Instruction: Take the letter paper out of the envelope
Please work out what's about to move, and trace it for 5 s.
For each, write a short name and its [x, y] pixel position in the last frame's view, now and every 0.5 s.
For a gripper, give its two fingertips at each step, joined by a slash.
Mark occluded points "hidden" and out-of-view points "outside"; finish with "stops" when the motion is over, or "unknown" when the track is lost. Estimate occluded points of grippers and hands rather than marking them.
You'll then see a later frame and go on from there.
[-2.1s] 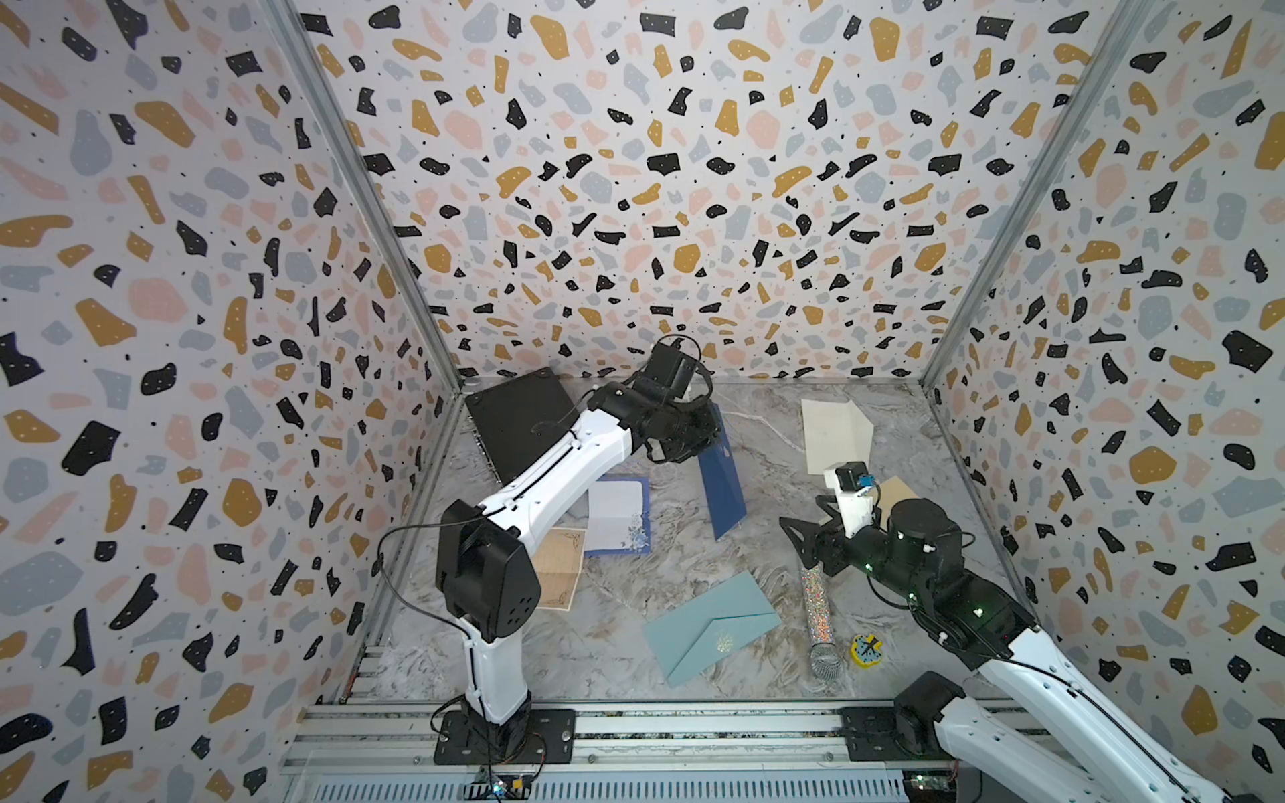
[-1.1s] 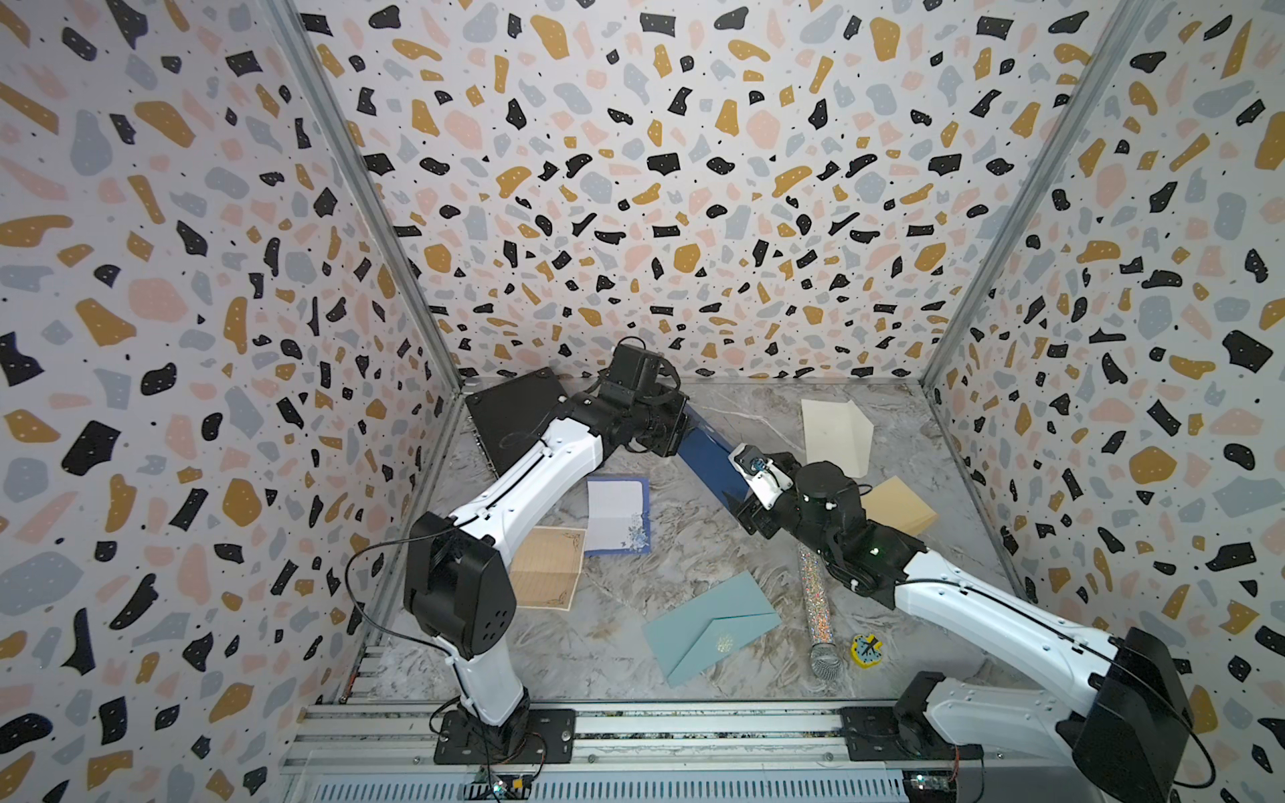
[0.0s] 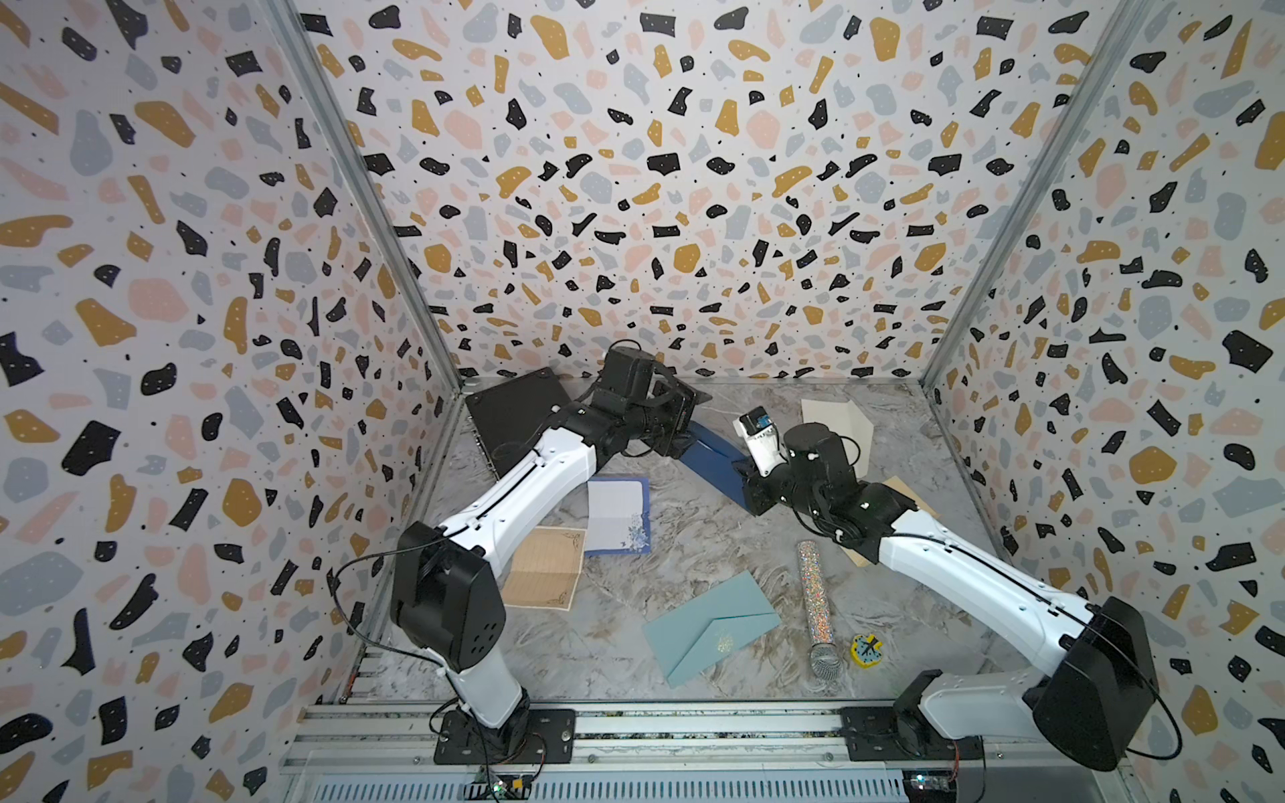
dark blue envelope: [717, 462] [724, 442] [731, 422] [737, 405] [739, 404] [749, 397] [752, 393] [755, 390] [759, 396] [767, 409] [774, 422]
robot's left gripper: [696, 434]/[709, 397] [678, 429]/[697, 397] [713, 430]/[723, 404] [729, 417]/[729, 416] [730, 418]/[730, 417] [737, 404]/[737, 403] [737, 404]/[737, 403] [739, 400]/[739, 400] [739, 410]/[739, 399] [717, 404]/[724, 393] [779, 401]/[782, 398]
robot's right gripper: [736, 463]/[737, 463] [772, 407]/[773, 407] [767, 414]/[767, 415] [764, 416]/[764, 417] [776, 405]/[784, 425] [776, 417]/[787, 433] [774, 409]/[774, 427] [775, 414]/[774, 428] [777, 427]/[777, 427] [815, 431]/[816, 431] [795, 445]/[796, 445]

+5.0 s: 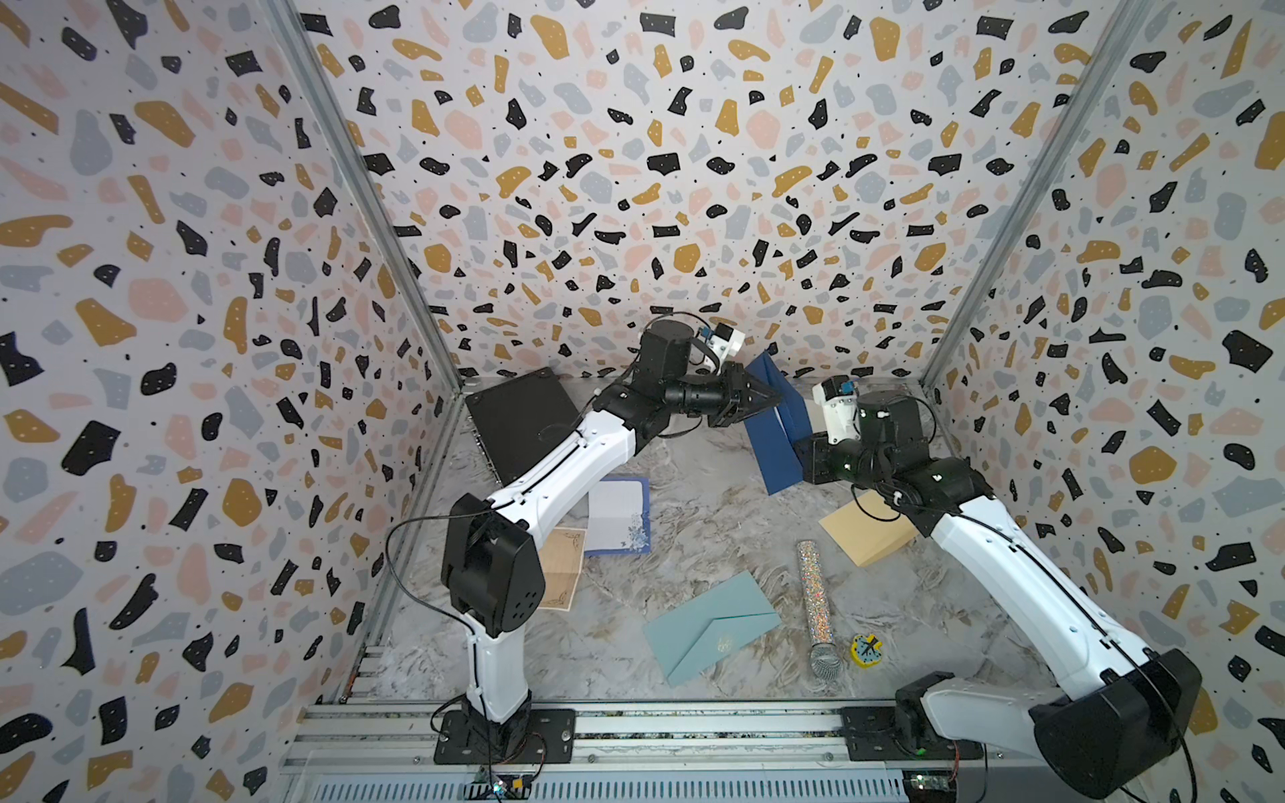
white letter paper with blue border: hidden hidden hidden hidden hidden hidden [757, 422] [745, 429] [734, 460] stops
robot's left gripper: [779, 399]/[782, 397] [777, 409]/[779, 407] [768, 418]/[770, 417] [755, 426]/[763, 422] [744, 434]/[756, 429] [747, 434]/[748, 433] [751, 415]/[752, 415] [724, 405]/[724, 404] [714, 456]/[714, 456] stops
robot's right gripper: [796, 445]/[797, 445] [782, 449]/[783, 449] [778, 448]/[779, 447] [777, 454]/[779, 454] [774, 459]/[775, 458] [772, 460]/[773, 459] [781, 454]/[782, 454] [797, 448]/[798, 448] [787, 433]/[788, 433] [792, 433]/[795, 437] [797, 444]/[808, 453]

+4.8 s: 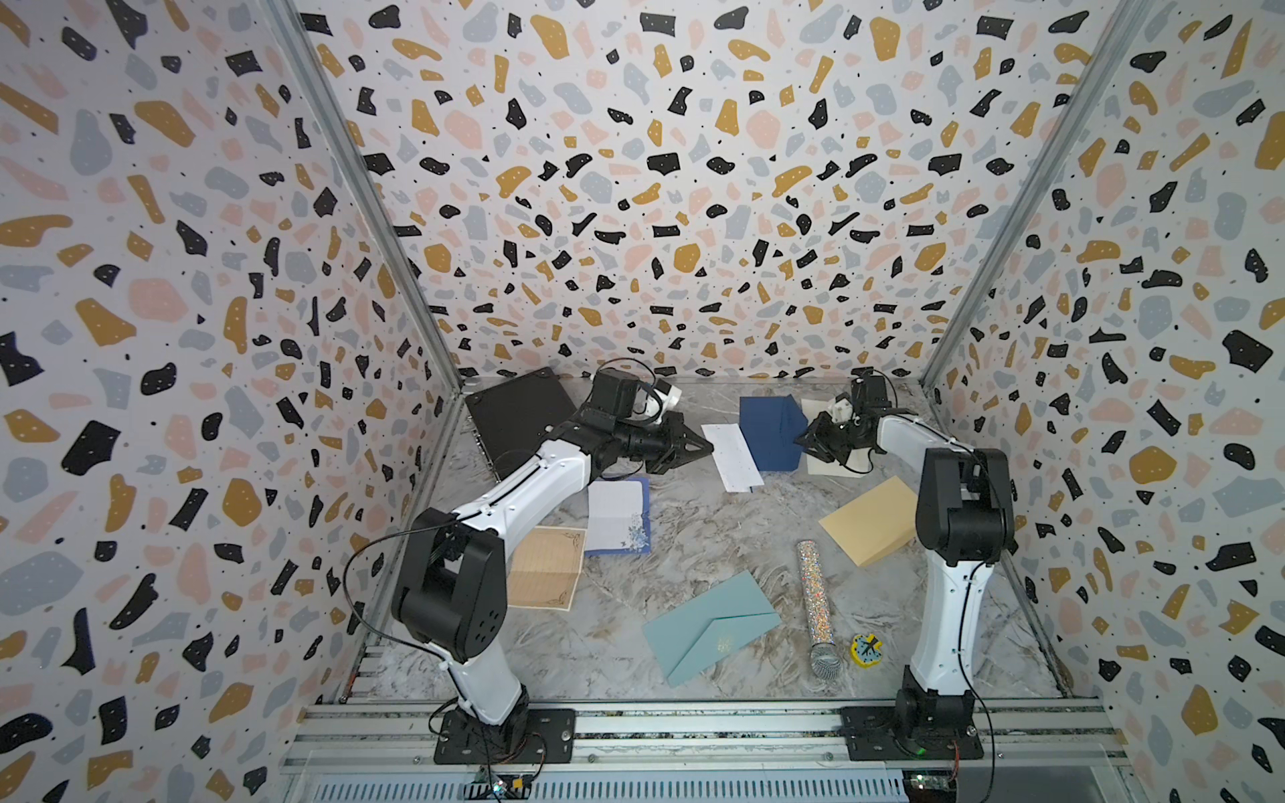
white letter paper with blue border: [733, 458] [733, 456] [738, 436] [743, 436] [746, 433] [749, 428] [755, 431] [764, 432] [774, 432] [783, 433] [768, 457]
robot's left gripper: [713, 449]/[713, 449] [713, 446]/[713, 445] [719, 427]/[719, 426] [726, 425]/[726, 425] [727, 426]/[728, 425] [729, 420]/[730, 419] [732, 425]/[733, 424] [742, 417]/[742, 417] [752, 422]/[752, 421] [730, 433]/[739, 409] [722, 455]/[736, 420]
robot's right gripper: [794, 439]/[802, 447] [812, 432]/[828, 444] [805, 409]/[817, 427] [775, 428]/[778, 450] [772, 435]/[775, 456] [772, 437]/[774, 455] [771, 432]/[771, 445] [764, 426]/[764, 438] [762, 435]/[762, 436] [784, 440]/[785, 440] [778, 469]/[779, 468]

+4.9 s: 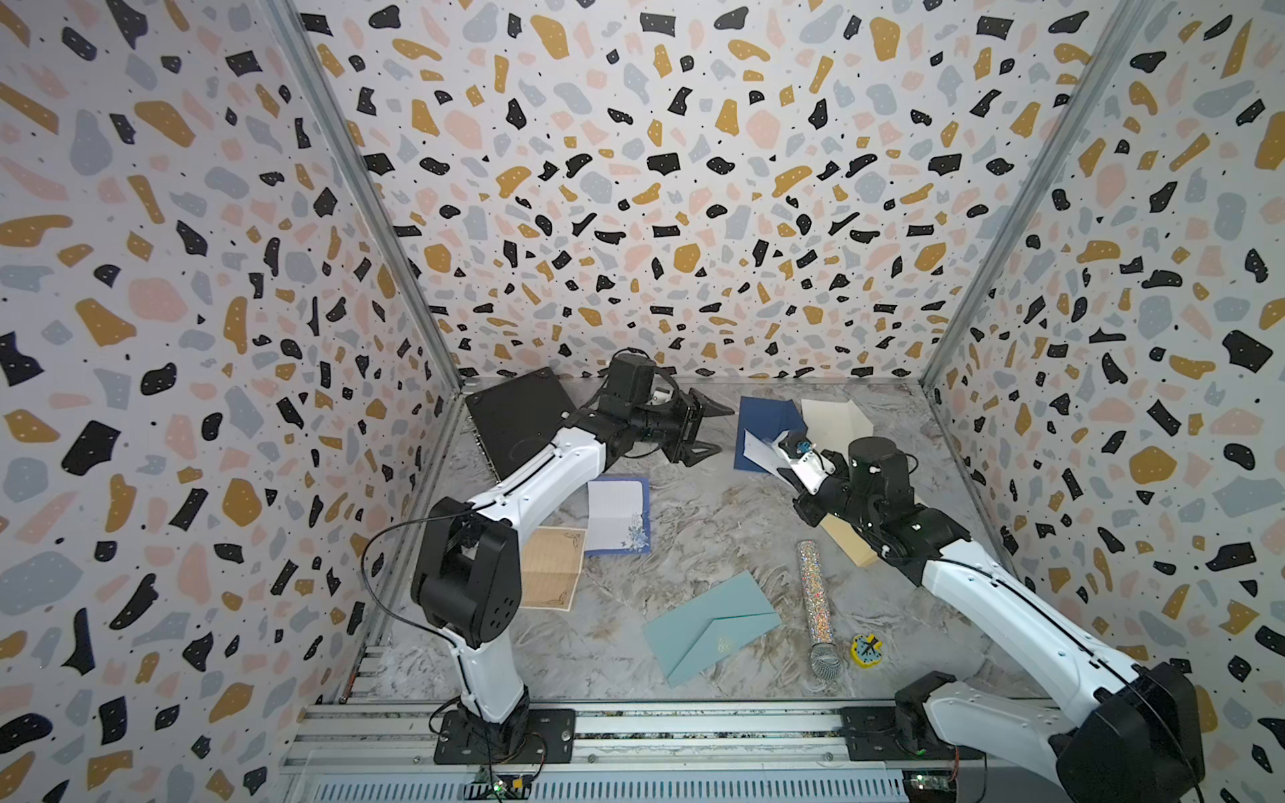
white letter paper with blue border: [769, 456] [763, 462] [758, 465] [750, 470] [743, 458] [730, 436] [698, 414] [675, 409] [662, 414] [649, 420] [647, 423]
robot's left gripper: [722, 447]/[734, 413] [723, 480]/[739, 446] [725, 489]/[736, 464] [735, 466]/[736, 463] [731, 443]/[731, 442] [724, 424]/[725, 422] [676, 385]/[677, 385] [644, 386]/[644, 386] [634, 411]/[635, 411] [628, 419]/[633, 415] [614, 413]/[628, 401]
robot's right gripper: [780, 470]/[781, 469] [763, 485]/[764, 484] [758, 481]/[759, 480] [755, 487]/[755, 486] [750, 502]/[756, 488] [746, 487]/[764, 469] [760, 464]/[785, 456] [772, 474]/[796, 473] stops

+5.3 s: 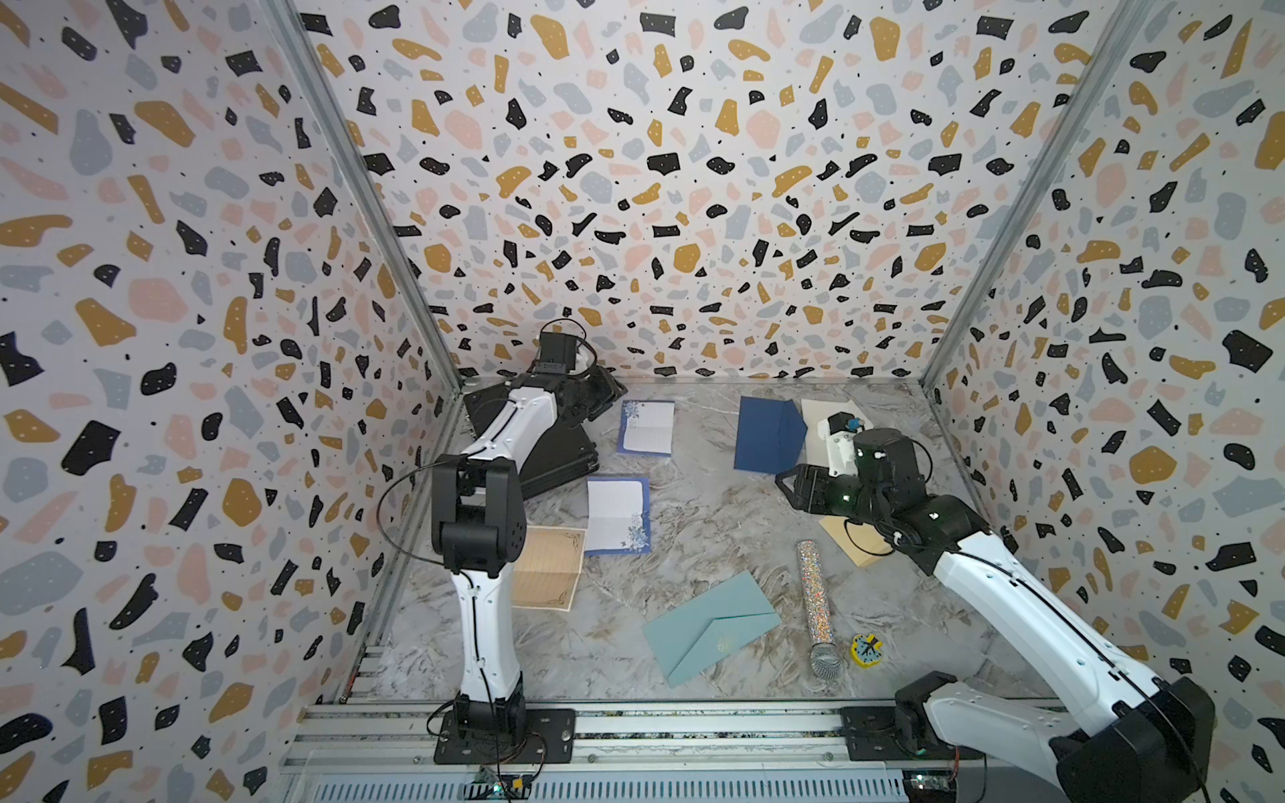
light teal envelope: [711, 626] [711, 626] [711, 626] [711, 626] [711, 626] [710, 626] [712, 585] [717, 517] [722, 461] stops
robot's left gripper: [615, 403]/[629, 391] [702, 497]/[715, 493] [706, 591]/[721, 594] [700, 619]/[717, 625] [709, 626]/[724, 632] [719, 630]/[725, 633] [734, 575]/[735, 575] [738, 437]/[739, 437] [707, 420]/[707, 419] stops
robot's right gripper: [777, 478]/[801, 482] [784, 508]/[810, 514] [787, 551]/[812, 559] [788, 589]/[812, 602] [787, 590]/[810, 603] [787, 592]/[808, 604] [797, 579]/[818, 589] [812, 519]/[847, 504] [762, 516]/[800, 484] [739, 488]/[778, 461] [739, 461]/[760, 450]

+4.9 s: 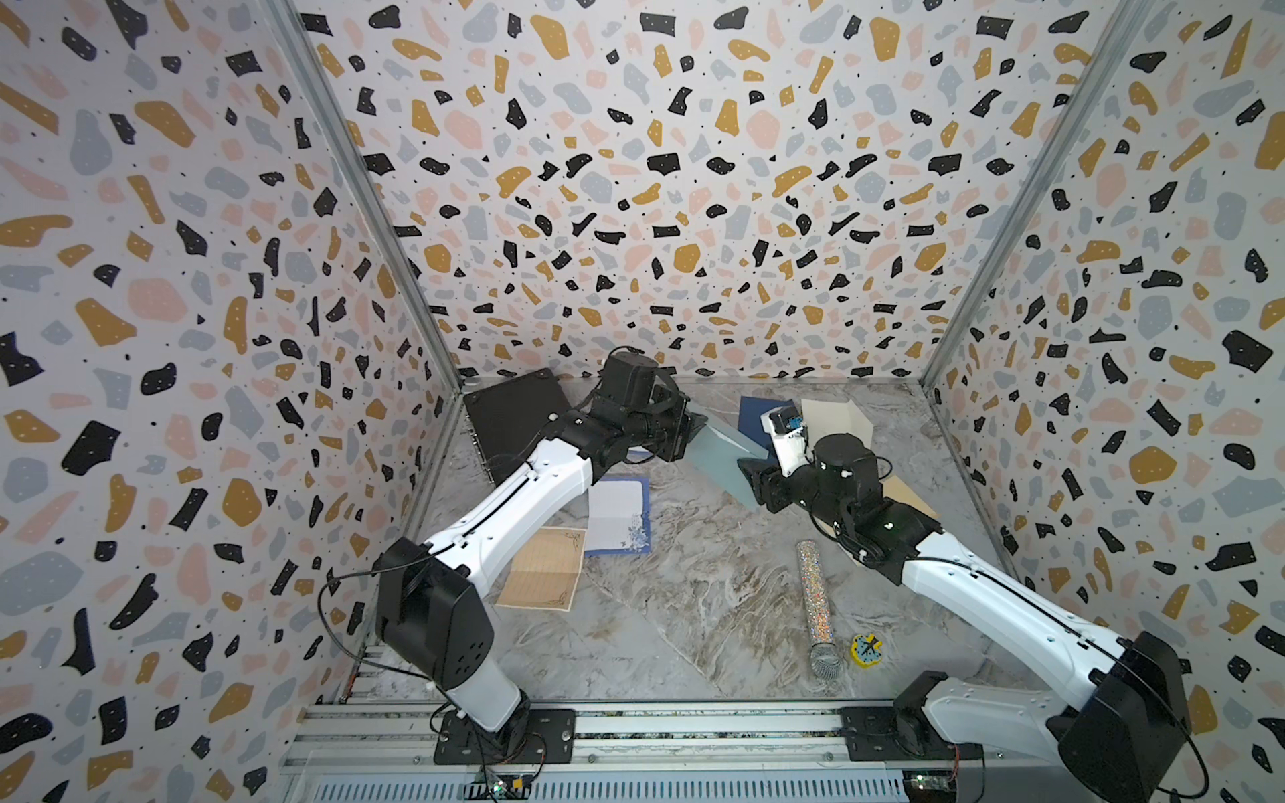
light teal envelope: [725, 460] [736, 434] [747, 408] [744, 408] [742, 408] [745, 408] [749, 414] [753, 421] [753, 418] [755, 411] [755, 408]
robot's left gripper: [706, 419]/[706, 418] [709, 417]/[715, 398] [660, 410]/[682, 364] [683, 441]/[706, 405] [720, 438]/[731, 419] [736, 409]/[736, 408] [741, 415]/[741, 414] [740, 422]/[741, 421] [741, 416]/[741, 416] [739, 405]/[739, 404] [739, 403]/[739, 402]
robot's right gripper: [738, 462]/[766, 447] [750, 447]/[751, 446] [773, 407]/[774, 408] [766, 422]/[766, 423] [768, 421]/[768, 422] [766, 421]/[765, 422] [768, 418]/[777, 442] [773, 437]/[789, 455] [771, 427]/[780, 446] stops

